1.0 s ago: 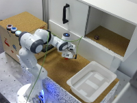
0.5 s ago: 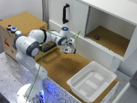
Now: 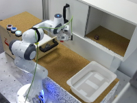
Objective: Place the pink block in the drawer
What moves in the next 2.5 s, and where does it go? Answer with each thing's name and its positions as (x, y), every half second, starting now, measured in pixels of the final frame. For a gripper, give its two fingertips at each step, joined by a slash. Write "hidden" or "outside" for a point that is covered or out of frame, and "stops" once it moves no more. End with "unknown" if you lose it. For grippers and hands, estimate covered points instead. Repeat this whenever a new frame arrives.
pink block: (62, 40) (53, 35) (47, 35) (45, 37) (44, 38) (43, 40)
gripper: (64, 37)/(61, 37) (55, 32)/(52, 32) (48, 32)/(45, 33) (46, 34)/(43, 35) (45, 35)/(43, 36) (46, 32)/(41, 35)

